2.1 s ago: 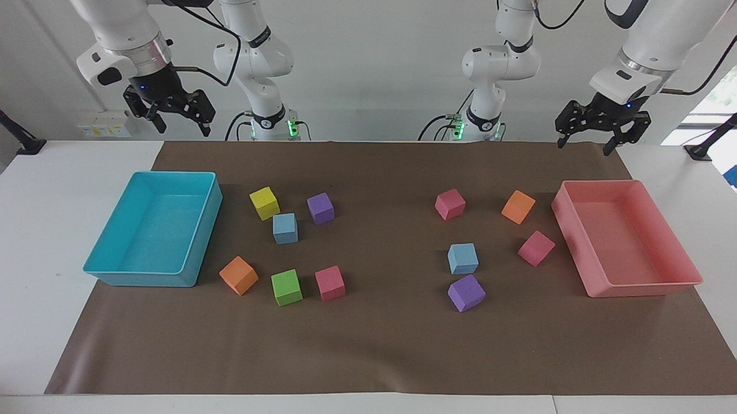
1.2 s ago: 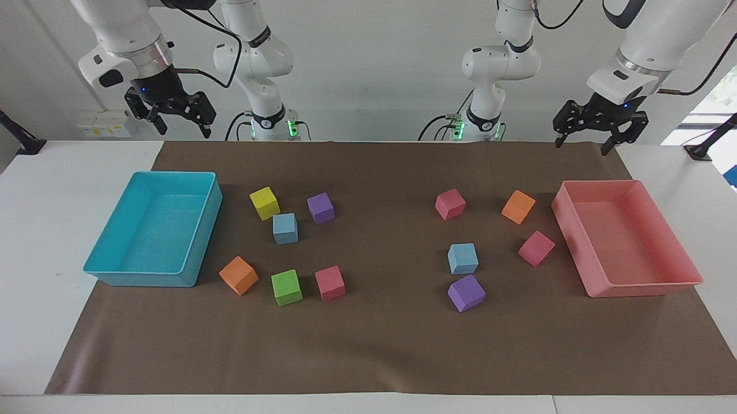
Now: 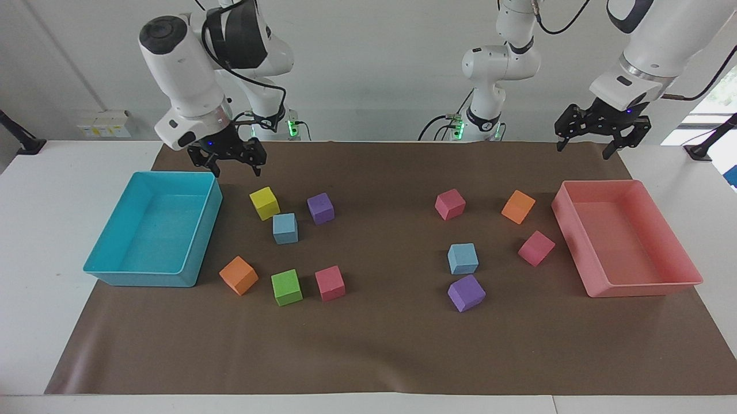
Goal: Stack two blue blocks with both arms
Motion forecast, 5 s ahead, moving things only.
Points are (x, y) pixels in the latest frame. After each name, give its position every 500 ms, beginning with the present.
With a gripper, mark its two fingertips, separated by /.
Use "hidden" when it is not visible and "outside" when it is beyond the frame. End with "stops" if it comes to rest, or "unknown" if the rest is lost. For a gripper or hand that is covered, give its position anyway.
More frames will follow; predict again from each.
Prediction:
blue block: (284, 229) (284, 229) (285, 229) (286, 230) (286, 230) (284, 228) (283, 225) (311, 225) (363, 228) (384, 231) (384, 233)
robot's left gripper: (563, 148)/(606, 155) (563, 148)/(606, 155) (563, 148)/(606, 155) (563, 148)/(606, 154) (563, 148)/(606, 154) (561, 147)/(604, 154) (559, 146)/(602, 153) (559, 146)/(602, 153) (559, 146)/(602, 153) (559, 149)/(602, 156) (549, 166)/(593, 174)
robot's right gripper: (219, 175)/(256, 174) (252, 213)/(285, 212) (262, 225)/(293, 224) (272, 235)/(302, 233) (272, 234)/(302, 231) (276, 236)/(295, 234) (273, 230)/(293, 227) (299, 227)/(320, 224) (357, 234)/(377, 233) (375, 239)/(395, 239) (374, 239)/(393, 239)

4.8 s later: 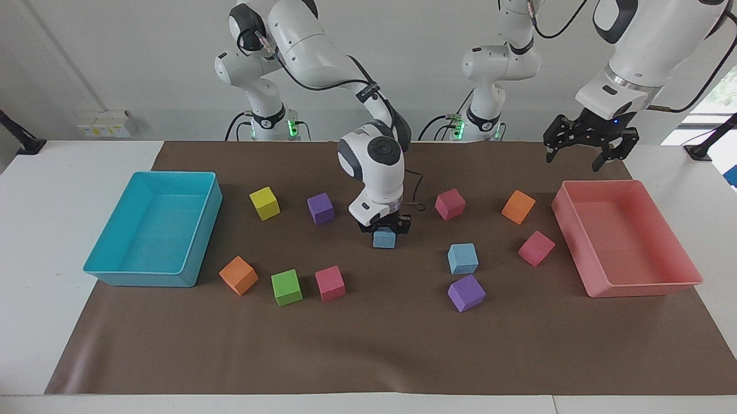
robot's left gripper: (552, 160)/(595, 168) (540, 177)/(583, 184) (521, 196)/(562, 203) (502, 208)/(541, 214) (484, 224)/(521, 230) (460, 220)/(496, 227) (461, 221)/(496, 227) (458, 234)/(492, 237) (454, 247)/(487, 249) (451, 248)/(483, 250) (447, 250)/(478, 253)
robot's right gripper: (375, 239)/(393, 240) (374, 239)/(392, 238) (374, 238)/(393, 237) (370, 233)/(401, 231) (353, 216)/(388, 212) (347, 225)/(378, 213) (344, 231)/(363, 221) (352, 231)/(352, 231) (354, 231)/(354, 231) (362, 228)/(362, 228) (361, 228)/(361, 228)

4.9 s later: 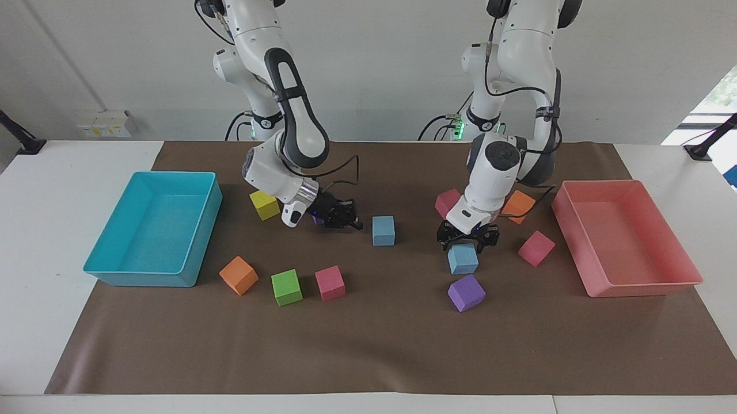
blue block: (463, 259) (463, 259) (464, 260) (444, 245) (418, 231) (393, 224) (389, 224) (386, 221) stops
robot's left gripper: (447, 250)/(478, 252) (446, 255)/(476, 257) (453, 259)/(472, 260) (444, 246)/(464, 245) (400, 227)/(420, 228) (381, 223)/(401, 224) (378, 223)/(398, 225) (374, 221)/(394, 223) stops

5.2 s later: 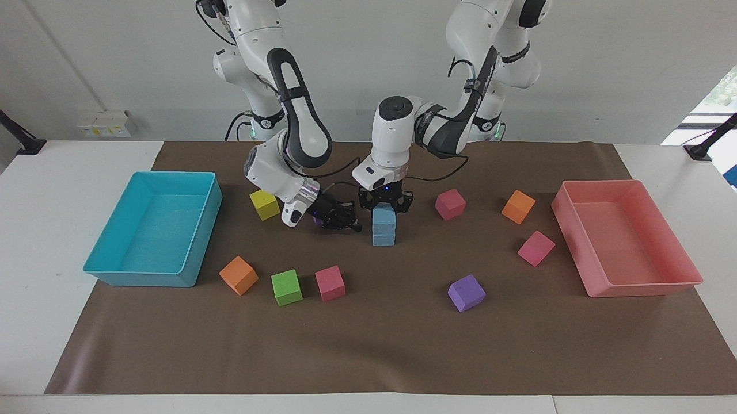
robot's left gripper: (373, 218)/(393, 220) (374, 218)/(393, 220) (372, 217)/(396, 220) (369, 216)/(400, 219) (368, 212)/(401, 216) (376, 209)/(409, 212) (416, 198)/(451, 201) (462, 193)/(498, 196) (526, 164)/(566, 171) (552, 138)/(595, 144) (556, 140)/(599, 146)
robot's right gripper: (360, 230)/(360, 230) (360, 230)/(360, 230) (360, 230)/(360, 230) (360, 230)/(360, 230) (360, 230)/(360, 230) (358, 231)/(358, 231) (354, 236)/(354, 236) (320, 249)/(320, 249) (269, 238)/(289, 230) (223, 212)/(259, 207) (173, 178)/(211, 178)

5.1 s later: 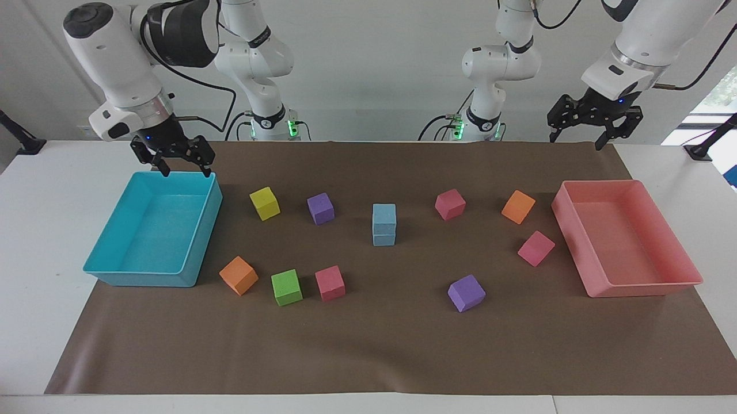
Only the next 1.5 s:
robot's right gripper: (167, 173)/(206, 174) (137, 139)/(178, 141) (156, 145)/(194, 149) (154, 135)/(194, 138)

